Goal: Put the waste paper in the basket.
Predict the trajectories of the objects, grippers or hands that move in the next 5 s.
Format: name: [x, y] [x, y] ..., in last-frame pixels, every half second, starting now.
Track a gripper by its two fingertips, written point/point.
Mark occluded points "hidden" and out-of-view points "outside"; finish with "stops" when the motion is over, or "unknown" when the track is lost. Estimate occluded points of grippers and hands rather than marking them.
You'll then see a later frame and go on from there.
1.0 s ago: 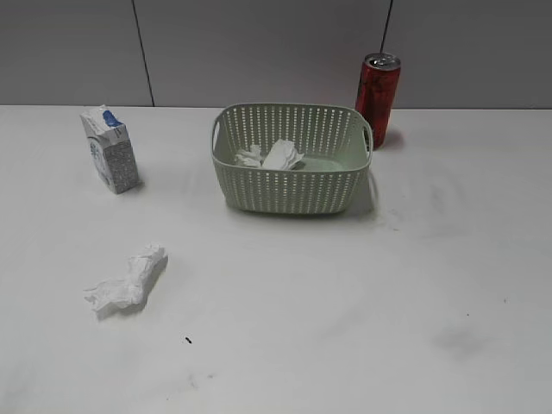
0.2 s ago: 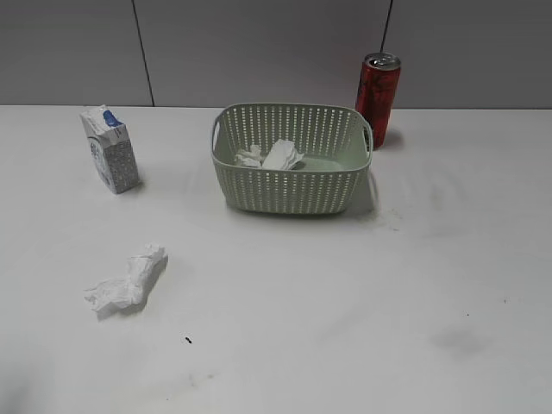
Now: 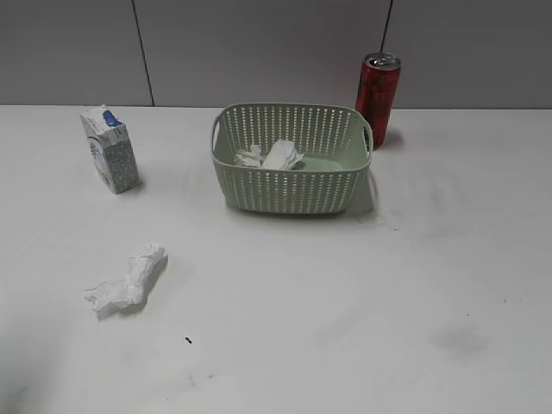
crumpled white paper: [128, 281] [128, 281] [128, 281] [128, 281] [135, 285] [198, 201] [261, 118] [293, 133] [289, 150] [288, 156] [288, 156]
robot's left gripper: outside outside/[37, 249] [117, 259]/[162, 278] [124, 288]/[166, 305] [143, 292]/[146, 293] [145, 167]/[145, 167] [248, 81]/[248, 81] [275, 112]/[303, 139] [228, 108]/[262, 139] [43, 89]/[91, 103] outside

